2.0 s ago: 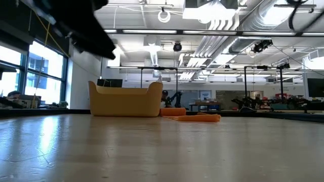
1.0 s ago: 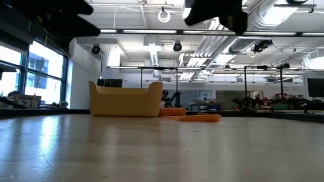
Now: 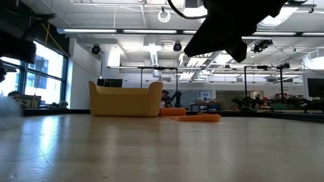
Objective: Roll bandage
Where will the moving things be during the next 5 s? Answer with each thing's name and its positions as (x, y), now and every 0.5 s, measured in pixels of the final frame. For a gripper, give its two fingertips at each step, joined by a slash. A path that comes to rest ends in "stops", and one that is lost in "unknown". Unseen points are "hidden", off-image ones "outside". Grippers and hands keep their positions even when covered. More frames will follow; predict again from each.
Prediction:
clear plastic bag: (7, 113) (25, 111) stops
robot's left gripper: outside (69, 53)/(69, 51) (89, 47)/(92, 47) (92, 55)/(96, 56) (93, 55)/(98, 55) (94, 55)/(98, 55) (104, 47)/(108, 46) (110, 38)/(114, 36) (119, 42)/(123, 41) stops
robot's right gripper: (186, 54)/(186, 54) (178, 70)/(180, 72) (185, 102)/(188, 104) (182, 108)/(185, 111) (180, 110)/(182, 112) (179, 111)/(179, 111) (190, 92)/(190, 92) (203, 99)/(203, 99) (198, 115)/(203, 118) (196, 111)/(202, 114) (195, 109)/(199, 112)

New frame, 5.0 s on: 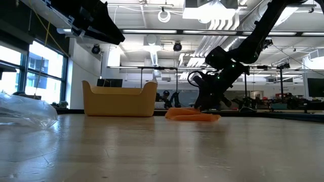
orange bandage roll: (190, 115) (190, 115) (190, 100) (209, 105) (222, 115) (223, 117) (223, 118) (233, 117) (223, 92) (218, 77) (215, 66)
robot's left gripper: (120, 42)/(124, 39) (120, 41)/(124, 39) (118, 35)/(122, 33) outside outside (137, 1)/outside (140, 4)/outside (143, 22)/(146, 18) (142, 23)/(145, 19) (154, 11)/(157, 5) outside
robot's right gripper: (195, 109)/(199, 112) (196, 114)/(198, 115) (195, 90)/(195, 90) (200, 15)/(200, 15) (211, 40)/(211, 40) (233, 75)/(225, 77) (221, 108)/(215, 114) (227, 118)/(226, 119) (227, 53)/(227, 53) (221, 0)/(221, 0) outside

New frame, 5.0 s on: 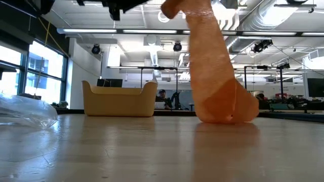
orange bandage roll: (215, 66) (210, 65) (205, 64) (200, 63) (197, 63) (194, 64) (192, 66) (189, 66) (177, 61) (178, 54) (197, 47)
robot's right gripper: outside (191, 2)/(191, 2) outside outside outside outside outside outside (188, 16)/(190, 20) (206, 64)/(211, 69) (232, 51)/(236, 55)

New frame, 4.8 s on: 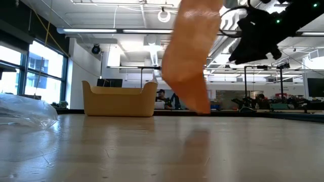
orange bandage roll: (190, 48) (207, 47) (181, 46) (297, 22) (206, 94) (212, 99) (215, 99) (219, 83) (223, 61) (219, 58) (221, 76)
robot's left gripper: outside outside outside outside (177, 24)/(177, 24) (192, 42)/(192, 41) (195, 40)/(195, 40) (196, 46)/(196, 46) (201, 54)/(201, 54) (187, 79)/(187, 79) (182, 89)/(182, 89)
robot's right gripper: (229, 61)/(234, 64) (233, 44)/(236, 48) (238, 12)/(240, 18) (245, 14)/(246, 21) (252, 45)/(254, 49) outside outside/(319, 155) (286, 45)/(286, 45) outside outside outside

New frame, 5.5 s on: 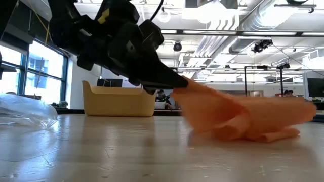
orange bandage roll: (237, 113) (233, 114) (226, 96) (218, 86) (215, 90) (210, 84) (205, 57) (207, 38) (206, 43) (216, 43) (216, 53)
robot's left gripper: (186, 84)/(186, 84) (185, 87)/(185, 86) (186, 51)/(186, 51) (181, 42)/(181, 42) (180, 47)/(180, 47) (180, 52)/(180, 52) (180, 74)/(180, 74) (183, 75)/(183, 75) (183, 75)/(183, 74) (182, 62)/(182, 62) (184, 55)/(184, 55)
robot's right gripper: outside (224, 20)/(224, 20) (255, 80)/(255, 80) (303, 126)/(301, 129) (267, 72)/(255, 81) (235, 53)/(234, 54) outside outside outside (208, 8)/(208, 8) (201, 54)/(201, 54)

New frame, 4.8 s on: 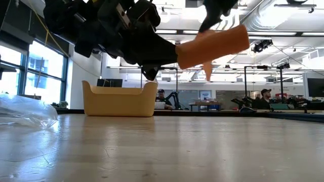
orange bandage roll: (213, 49) (219, 57) (232, 49) (250, 54) (269, 60) (249, 66) (214, 83) (190, 100) (189, 103) (202, 50) (205, 55)
robot's left gripper: (183, 56)/(183, 56) (186, 50)/(186, 50) outside outside outside outside outside (170, 54)/(170, 54) (167, 63)/(167, 63) (169, 71)/(169, 71) (177, 92)/(177, 92)
robot's right gripper: (199, 32)/(199, 32) (217, 84)/(218, 84) (218, 57)/(221, 56) (229, 34)/(231, 37) outside/(248, 7) outside outside (272, 88)/(258, 93) (241, 154)/(239, 154) outside outside

